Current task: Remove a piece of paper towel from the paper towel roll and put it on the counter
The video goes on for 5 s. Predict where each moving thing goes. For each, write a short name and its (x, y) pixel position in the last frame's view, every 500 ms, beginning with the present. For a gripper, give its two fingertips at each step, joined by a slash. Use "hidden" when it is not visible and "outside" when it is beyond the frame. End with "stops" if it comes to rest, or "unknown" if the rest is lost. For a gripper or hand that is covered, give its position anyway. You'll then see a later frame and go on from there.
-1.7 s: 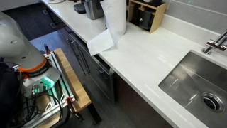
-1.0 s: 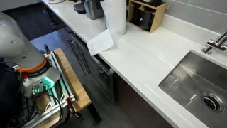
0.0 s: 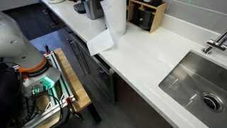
white paper towel sheet: (103, 41) (103, 41) (103, 41) (103, 41) (103, 41) (103, 41) (103, 41) (102, 41) (102, 42) (103, 45) (105, 50)
gripper: (84, 1)/(76, 2) (91, 6)/(82, 6) (105, 16)/(93, 16) (105, 15)/(93, 15) (105, 21)/(93, 21) (108, 26)/(96, 26) (110, 28)/(99, 28) (113, 29)/(102, 28) (111, 35)/(104, 34) (110, 40)/(108, 39) (110, 43)/(109, 43)

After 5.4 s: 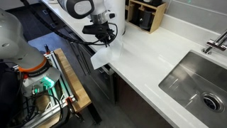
white paper towel sheet: (107, 53) (104, 57) (101, 57) (101, 55) (101, 54) (101, 53) (102, 55) (104, 57) (104, 58) (105, 57) (107, 56)
gripper: (109, 47)/(107, 47) (105, 51)/(104, 51) (100, 55)/(98, 54) (96, 56)/(95, 56) (104, 51)/(98, 50) (111, 47)/(100, 46) (107, 51)/(103, 50) (103, 52)/(102, 52) (95, 56)/(94, 56) (101, 53)/(95, 51) (111, 48)/(101, 45)

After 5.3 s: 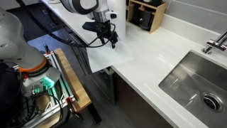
white paper towel sheet: (109, 56) (113, 57) (117, 58) (119, 59) (117, 62) (111, 67) (107, 68) (114, 57) (120, 49) (125, 49) (129, 58)
gripper: (114, 48)/(104, 45) (120, 47)/(110, 45) (119, 48)/(114, 47) (116, 48)/(116, 48) (113, 52)/(113, 52) (108, 55)/(107, 54) (105, 54)/(104, 54) (116, 42)/(115, 42) (126, 35)/(126, 35) (132, 35)/(131, 35) (133, 32)/(127, 33)

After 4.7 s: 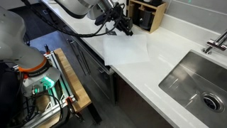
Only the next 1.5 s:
white paper towel sheet: (126, 50) (131, 62) stops
gripper: (132, 35)/(129, 35) (134, 28)/(125, 30) (130, 16)/(120, 18) (122, 6)/(112, 8)

